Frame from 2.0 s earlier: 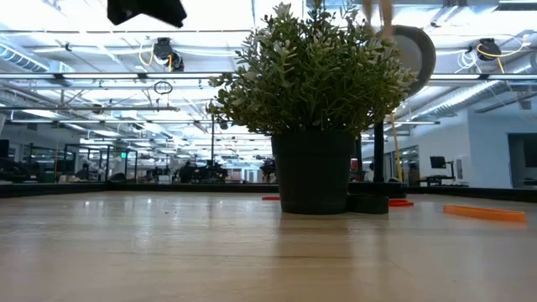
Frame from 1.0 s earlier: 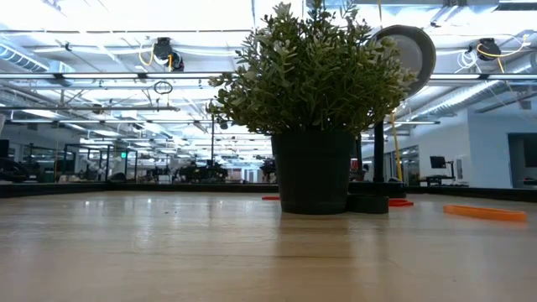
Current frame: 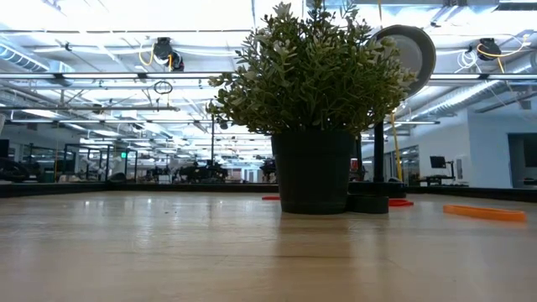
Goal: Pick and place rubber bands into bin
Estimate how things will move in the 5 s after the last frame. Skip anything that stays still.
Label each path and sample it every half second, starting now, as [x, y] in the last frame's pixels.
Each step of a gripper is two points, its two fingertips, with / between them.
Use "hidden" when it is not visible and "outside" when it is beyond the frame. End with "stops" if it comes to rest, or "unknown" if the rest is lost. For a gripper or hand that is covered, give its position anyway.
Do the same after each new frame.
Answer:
tan rubber band: hidden hidden hidden hidden hidden [249, 8] [195, 33] [148, 59] hidden hidden hidden
robot's left gripper: outside outside outside outside outside outside outside [125, 28]/[125, 27] outside outside outside
robot's right gripper: outside outside outside outside outside outside [423, 31]/[410, 45] [483, 154]/[469, 153] [471, 186]/[459, 184] [462, 189]/[449, 187] [453, 183]/[440, 182]

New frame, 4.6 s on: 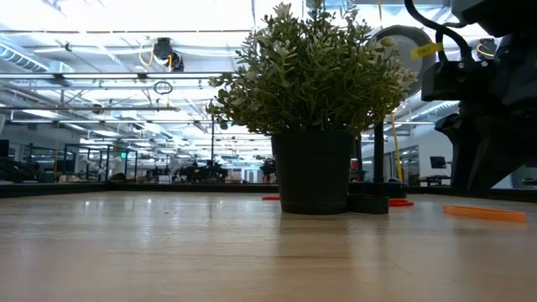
orange rubber band: [484, 213] [484, 213] [484, 213] [484, 213] [484, 213] [484, 213] [484, 213] [489, 212] [500, 208] [511, 205] hidden
robot's left gripper: outside outside outside outside outside/[1, 31] [133, 31]/[140, 17] [146, 42]/[154, 32] [146, 43]/[154, 32] [145, 43]/[153, 32] [142, 45]/[150, 34] [144, 42]/[152, 29]
robot's right gripper: [461, 189]/[448, 187] [452, 182]/[439, 182] [451, 182]/[439, 182] [451, 181]/[438, 181] [452, 182]/[438, 181] [452, 182]/[438, 181] [451, 183]/[439, 183] [456, 209]/[444, 205] [460, 219]/[455, 217] [473, 207]/[473, 207] [499, 96]/[499, 96]

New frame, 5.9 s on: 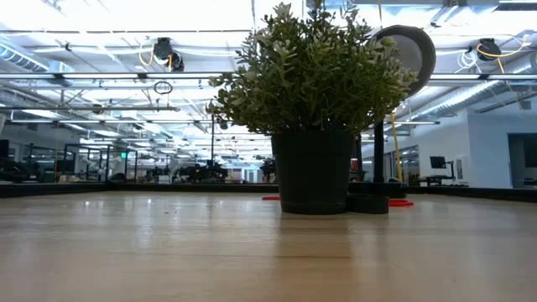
orange rubber band: hidden hidden hidden hidden hidden hidden hidden hidden [97, 14] [8, 29] hidden
robot's left gripper: outside outside outside outside outside outside outside outside [114, 10]/[114, 9] outside outside
robot's right gripper: outside outside outside outside outside outside outside outside [437, 51]/[418, 69] [449, 96]/[431, 111] [442, 86]/[424, 101]

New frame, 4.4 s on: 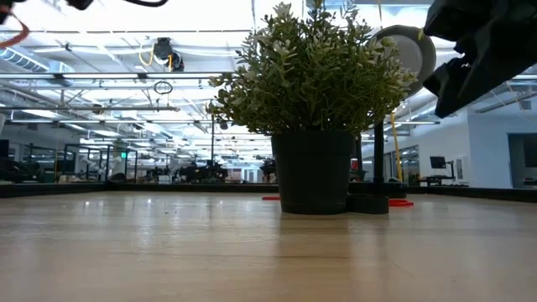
robot's left gripper: outside outside outside outside outside [82, 16]/outside outside outside stops
robot's right gripper: [449, 96]/[431, 110] [442, 86]/[424, 101] [439, 81]/[421, 97] [437, 79]/[419, 95] [439, 83]/[421, 99] [417, 121]/[409, 128] [396, 169]/[393, 169] [381, 184]/[378, 182] [375, 190]/[374, 186] [375, 200]/[375, 196] [378, 208]/[378, 206]

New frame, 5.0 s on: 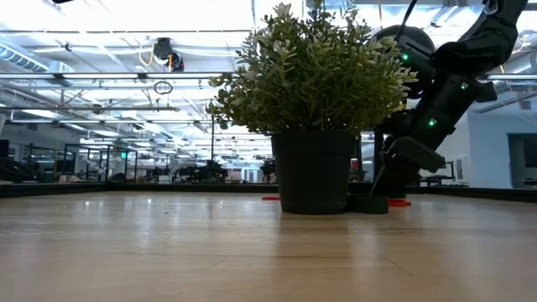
red rubber band: [395, 202] [396, 202] [388, 169] [393, 81] [378, 45] hidden hidden hidden hidden [247, 1] [271, 3]
robot's right gripper: [378, 208]/[378, 206] [379, 200]/[379, 200] [378, 140]/[378, 140] [384, 56]/[384, 56] outside outside outside outside outside outside outside

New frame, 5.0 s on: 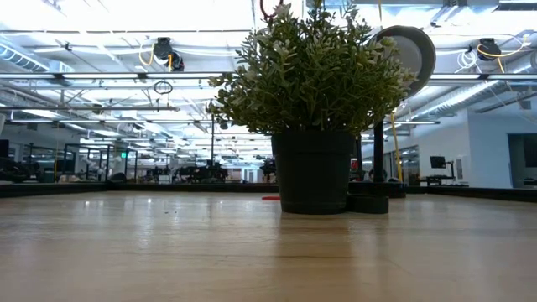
red rubber band: [271, 3] [270, 3] [211, 8] [65, 13] [13, 34] hidden hidden hidden hidden hidden hidden
robot's left gripper: outside outside outside outside outside outside outside outside outside outside [0, 69]/outside
robot's right gripper: outside outside [422, 13]/[406, 25] [430, 70]/[417, 80] [428, 86]/[416, 97] stops

